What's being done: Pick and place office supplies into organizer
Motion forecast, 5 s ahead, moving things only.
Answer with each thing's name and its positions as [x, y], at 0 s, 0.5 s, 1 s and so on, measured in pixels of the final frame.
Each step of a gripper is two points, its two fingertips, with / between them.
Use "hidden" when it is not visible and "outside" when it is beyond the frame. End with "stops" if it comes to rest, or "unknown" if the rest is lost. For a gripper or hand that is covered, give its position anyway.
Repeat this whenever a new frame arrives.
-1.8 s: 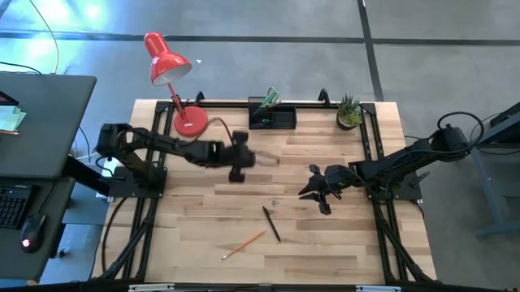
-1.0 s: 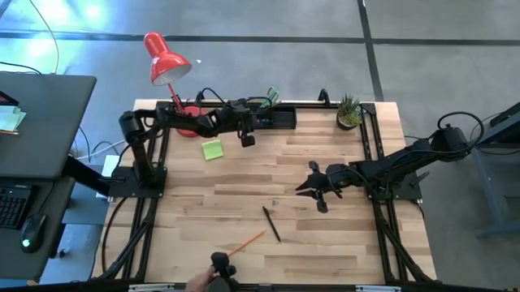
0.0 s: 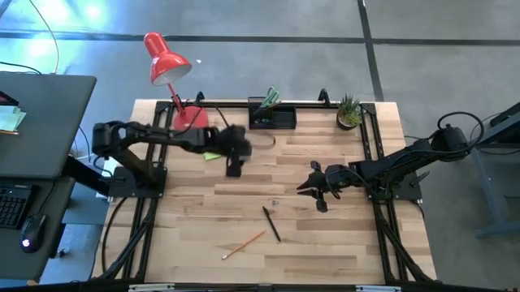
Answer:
robot's left gripper: [251, 151]/[250, 159] [237, 203]/[235, 208] [238, 216]/[235, 218] [242, 216]/[236, 218] [238, 219]/[234, 220] [231, 214]/[231, 214] [235, 221]/[235, 221] [242, 222]/[240, 229] [243, 221]/[241, 232] [240, 219]/[239, 224] [242, 221]/[242, 223]
robot's right gripper: [297, 193]/[297, 190] [297, 193]/[296, 190] [296, 192]/[296, 188] [296, 193]/[296, 189] [296, 193]/[296, 189] [296, 193]/[296, 189] [292, 189]/[292, 186] [286, 195]/[286, 190] stops

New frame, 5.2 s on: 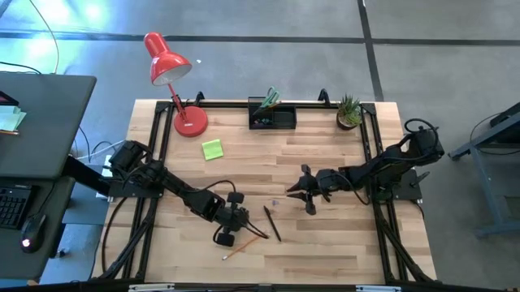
robot's left gripper: [244, 220]/[243, 221] [246, 207]/[246, 208] [249, 214]/[249, 215] [250, 209]/[250, 210] stops
robot's right gripper: [287, 196]/[287, 192] [279, 202]/[278, 196] [274, 207]/[273, 196] [272, 207]/[271, 200] [274, 206]/[274, 202] [272, 197]/[272, 193] [259, 148]/[260, 145] [258, 122]/[259, 119] [259, 121]/[261, 115] [264, 147]/[265, 139] [271, 199]/[270, 192]

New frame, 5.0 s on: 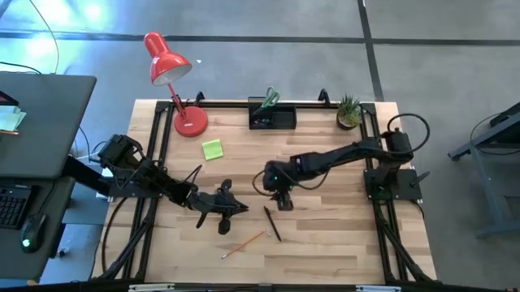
black pen: [272, 223] [272, 223] [272, 223] hidden hidden hidden hidden [263, 142] [262, 98] stops
robot's right gripper: [271, 199]/[270, 192] [268, 212]/[271, 206] [266, 219]/[270, 213] [272, 221]/[276, 215] [273, 217]/[275, 212] [275, 215]/[276, 212] [271, 193]/[271, 192] [255, 134]/[255, 134] [258, 94]/[258, 94] [258, 91]/[258, 91] [257, 96]/[259, 92]

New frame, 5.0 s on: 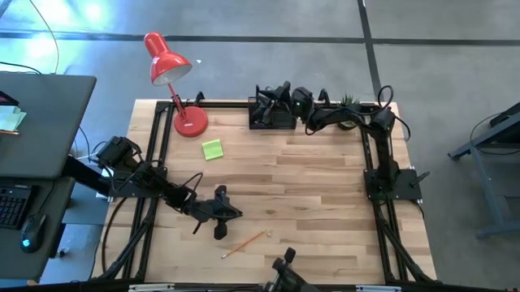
orange pencil: [244, 245] [244, 245] [244, 245] [244, 245] [244, 245] [244, 245] [243, 241] [243, 239] [242, 238] [244, 229] [249, 207]
robot's left gripper: [242, 214]/[242, 215] [241, 214]/[241, 215] [240, 219]/[240, 221] [231, 237]/[230, 238] [237, 256]/[237, 257] [234, 251]/[235, 253] [233, 248]/[235, 254] [234, 244]/[235, 250] [231, 235]/[232, 242] [232, 234]/[232, 234] [242, 203]/[242, 204]
robot's right gripper: [257, 96]/[259, 92] [257, 98]/[261, 92] [280, 144]/[280, 138] [281, 178]/[281, 172] [293, 185]/[294, 178] [306, 190]/[306, 183] [302, 191]/[303, 184] [302, 193]/[303, 186] [302, 194]/[302, 188] [296, 198]/[296, 191] [286, 210]/[286, 203]

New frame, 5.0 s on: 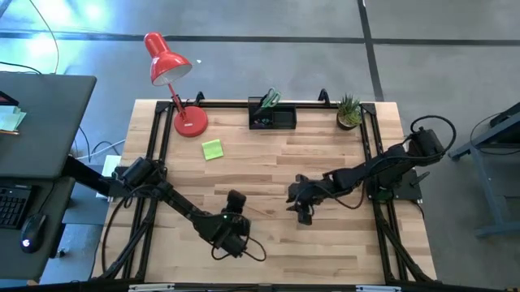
orange pencil: [248, 207] [261, 206] [270, 203] [275, 198] [277, 190] [278, 168] [268, 129] [257, 105] [247, 83] [245, 85] [245, 89]
robot's left gripper: [241, 205]/[241, 205] [255, 199]/[255, 199] [265, 192]/[265, 192] [271, 192]/[271, 192] [274, 193]/[274, 193] [273, 189]/[271, 191] [252, 175]/[253, 183] [255, 191]/[256, 197] [250, 196]/[251, 203] stops
robot's right gripper: [287, 210]/[287, 203] [272, 197]/[271, 191] [273, 194]/[273, 185] [275, 203]/[274, 194] [275, 196]/[275, 195] [273, 175]/[273, 175] [267, 128]/[267, 128] [255, 103]/[255, 103] [241, 81]/[241, 80] [238, 84]/[238, 83] [239, 90]/[239, 89]

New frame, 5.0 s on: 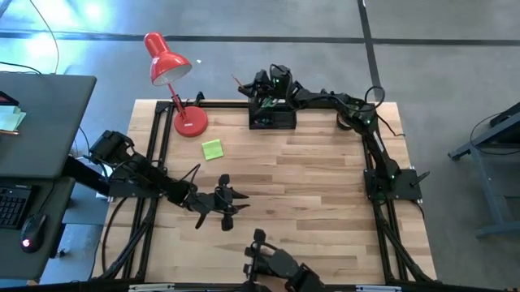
orange pencil: [245, 89] [245, 92] [246, 95] [246, 96] [246, 96] [247, 95] [249, 96] [250, 96] [250, 95] [253, 92] [256, 91]
robot's right gripper: [239, 90]/[239, 89] [240, 92]/[240, 90] [241, 86]/[243, 81] [240, 84]/[243, 78] [235, 88]/[239, 81] [238, 87]/[238, 86] [240, 88]/[240, 88] [245, 90]/[245, 90] [240, 88]/[240, 88] [243, 86]/[243, 85] [245, 85]/[245, 85]

